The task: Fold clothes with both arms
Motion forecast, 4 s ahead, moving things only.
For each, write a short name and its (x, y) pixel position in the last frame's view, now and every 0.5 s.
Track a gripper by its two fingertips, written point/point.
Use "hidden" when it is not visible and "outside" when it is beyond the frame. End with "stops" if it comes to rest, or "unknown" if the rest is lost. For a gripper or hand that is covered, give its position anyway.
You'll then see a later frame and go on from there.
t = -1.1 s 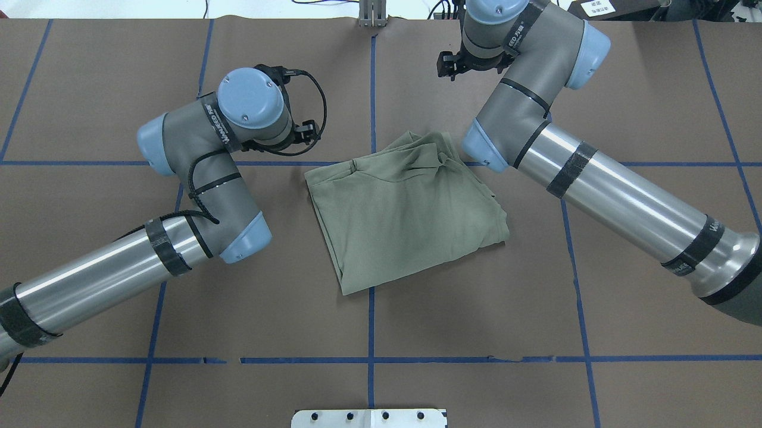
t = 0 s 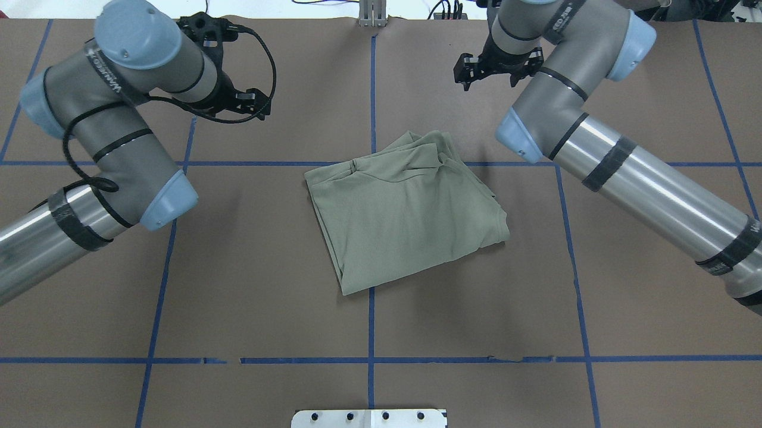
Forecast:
robot's left gripper: (210, 110)/(255, 114) (92, 87)/(138, 103) outside outside outside outside outside stops
robot's right gripper: (475, 86)/(518, 83) (611, 83)/(653, 75) outside outside outside stops

